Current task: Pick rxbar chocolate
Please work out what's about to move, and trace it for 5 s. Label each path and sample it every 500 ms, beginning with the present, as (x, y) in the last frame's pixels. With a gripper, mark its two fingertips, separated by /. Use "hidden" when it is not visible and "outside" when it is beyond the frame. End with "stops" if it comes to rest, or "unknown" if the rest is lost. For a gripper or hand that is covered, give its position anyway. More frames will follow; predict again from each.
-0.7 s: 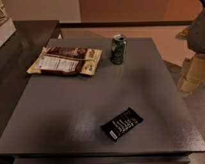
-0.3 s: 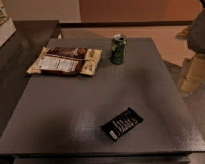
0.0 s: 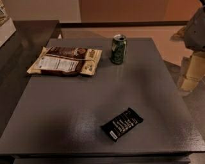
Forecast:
black rxbar chocolate bar: (122, 124) (122, 124) (122, 124) (122, 124) (122, 124) (122, 124) (122, 124) (122, 124) (123, 122) (123, 119) (121, 113)
robot gripper: (170, 40)/(182, 95) (157, 49)/(180, 103) (146, 64)/(176, 116) (136, 80)/(172, 133) (128, 90)/(163, 144) (119, 95)/(153, 149) (114, 95)/(147, 149) (115, 105)/(134, 138) (117, 109)/(129, 129) (119, 108)/(128, 122) (118, 102)/(126, 117)

